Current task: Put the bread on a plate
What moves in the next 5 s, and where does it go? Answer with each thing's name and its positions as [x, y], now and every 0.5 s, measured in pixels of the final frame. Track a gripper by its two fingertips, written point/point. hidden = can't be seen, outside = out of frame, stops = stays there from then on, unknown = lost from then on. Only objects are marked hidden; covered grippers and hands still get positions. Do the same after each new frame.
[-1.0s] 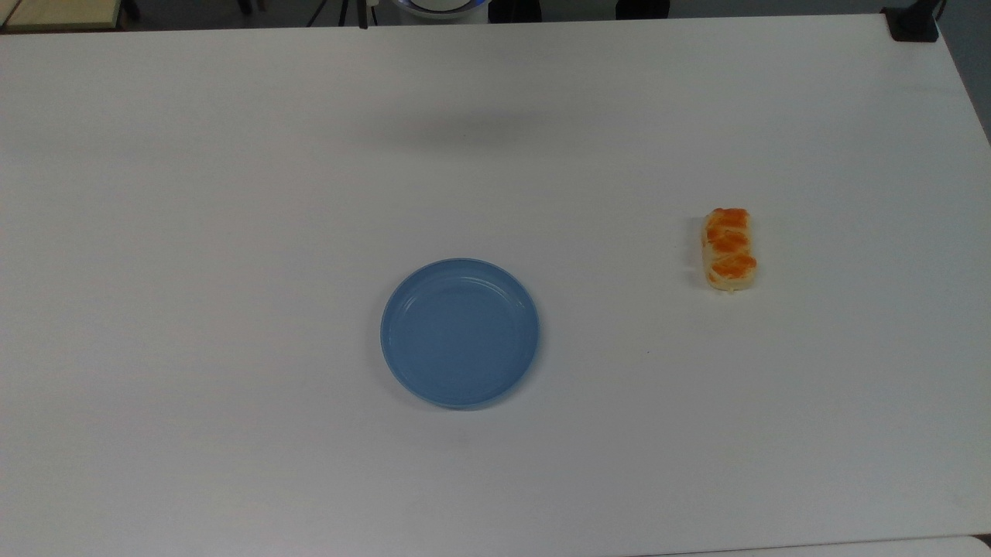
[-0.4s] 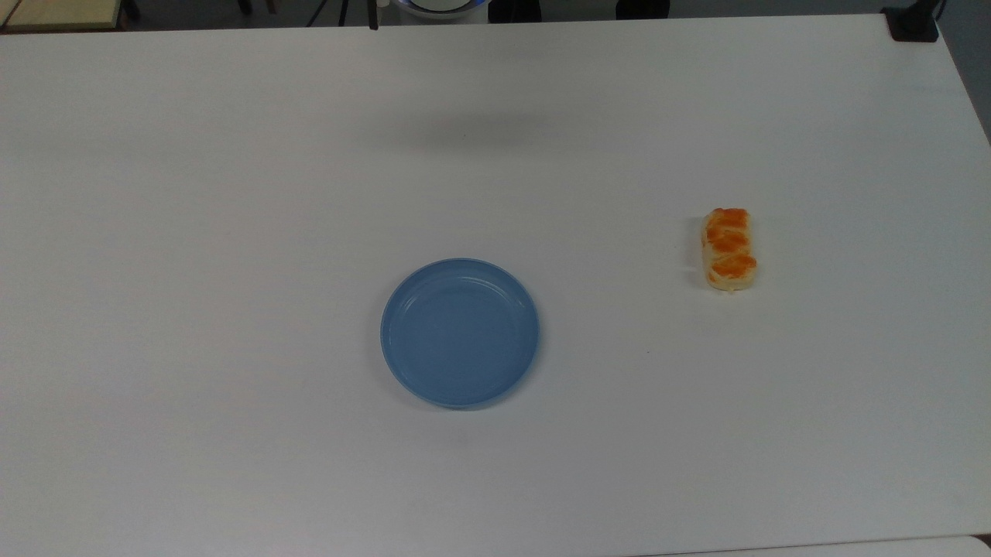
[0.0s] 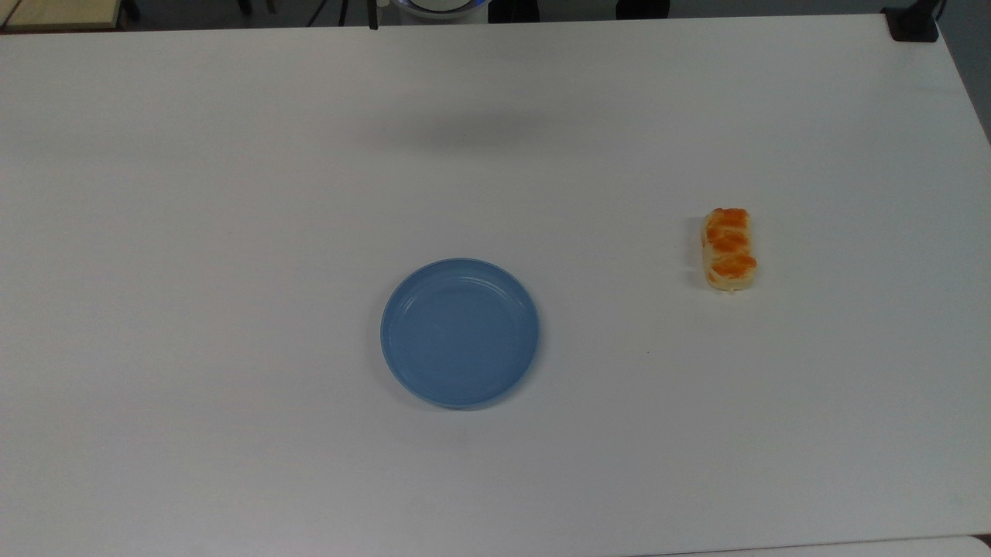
gripper: [280, 14]/[371, 27] [282, 16]/[373, 29] [283, 18]/[374, 31] [293, 23]/[384, 32] [361, 44]/[448, 42] [559, 128]/[638, 132] [636, 183]/[709, 194] [698, 212]/[767, 222] [706, 222]/[772, 233] [703, 227]/[766, 238] [715, 236]/[746, 241]

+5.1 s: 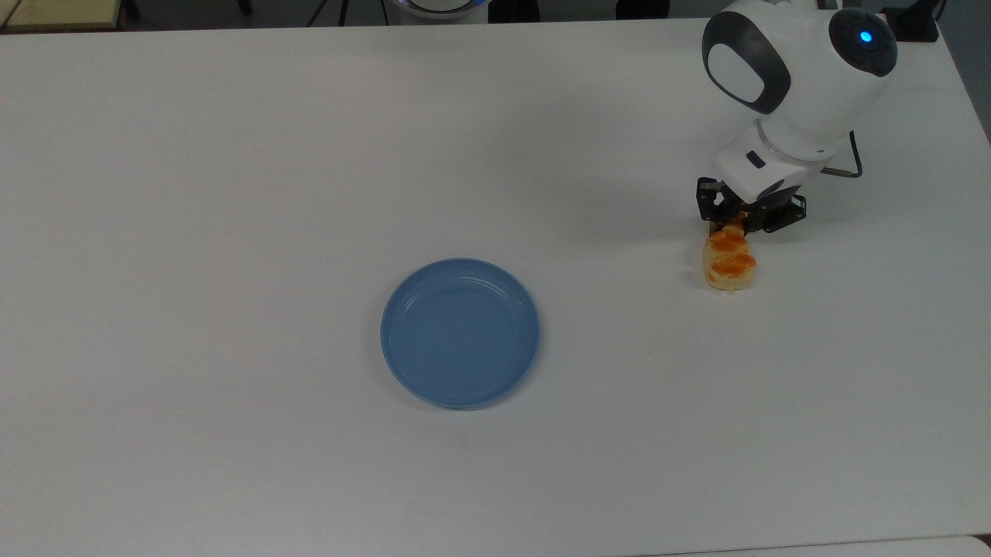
braided bread: [729, 251] [685, 267] [592, 282] [491, 287] [466, 302] [456, 319] [448, 318] stops
gripper: [719, 237]/[742, 241] [691, 255]/[709, 260] [575, 265]/[594, 270] [472, 270]/[491, 270] [453, 287]/[472, 287] [444, 302]/[465, 302] [418, 308]/[473, 312] [409, 259]/[474, 268] [329, 53]/[420, 77] outside [306, 12]/[395, 33]

